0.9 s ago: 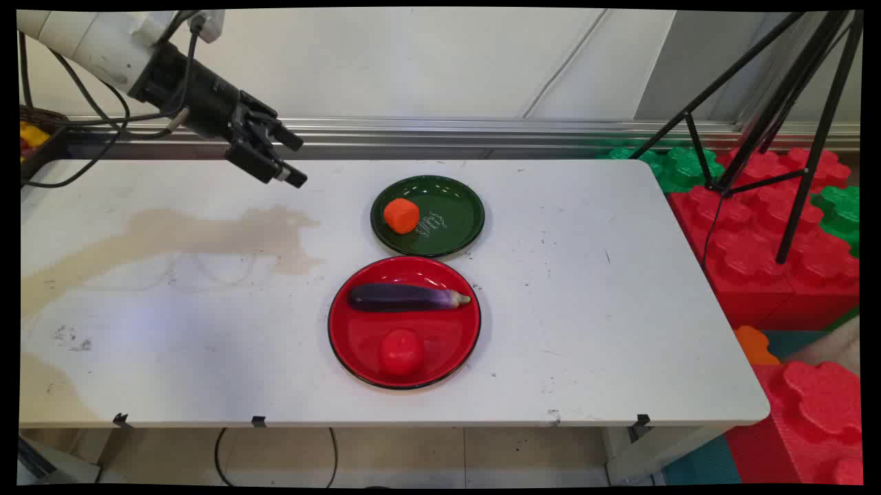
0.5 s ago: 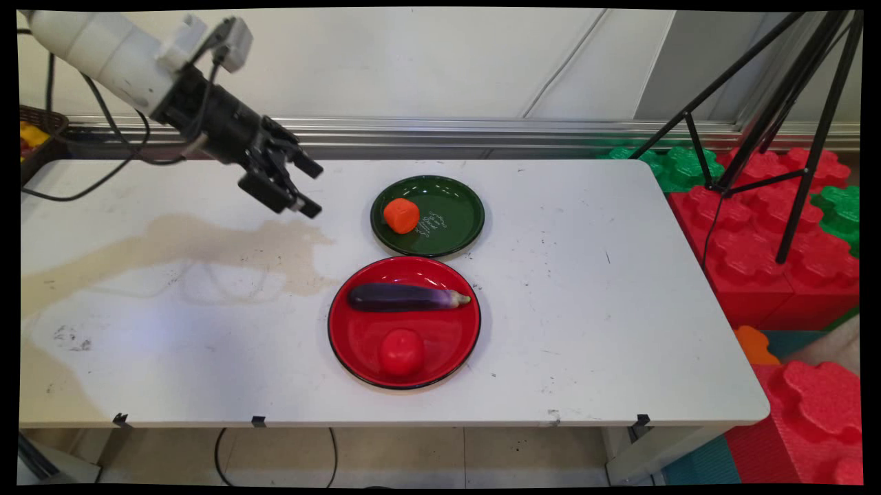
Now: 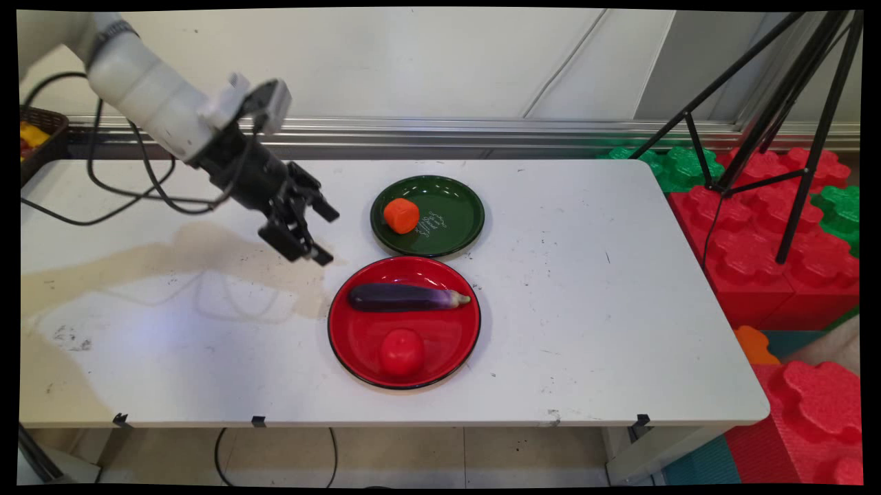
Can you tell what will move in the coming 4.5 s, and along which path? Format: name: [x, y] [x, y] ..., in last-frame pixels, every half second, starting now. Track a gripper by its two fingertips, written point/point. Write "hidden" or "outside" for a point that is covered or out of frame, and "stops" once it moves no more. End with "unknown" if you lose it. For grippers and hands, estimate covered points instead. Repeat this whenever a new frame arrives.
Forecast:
purple eggplant: [405, 297] [405, 297] [405, 297] [405, 297] [405, 302] [405, 299] [398, 282] [370, 268] [330, 255] [295, 254]
black robot gripper: [329, 261]/[336, 217] [341, 300]/[351, 253] [352, 312]/[363, 266] [362, 321]/[373, 277] [369, 320]/[378, 287] [371, 309]/[377, 285] [363, 295]/[368, 271] [335, 285]/[337, 260] [297, 275]/[297, 250] [264, 276]/[263, 251]

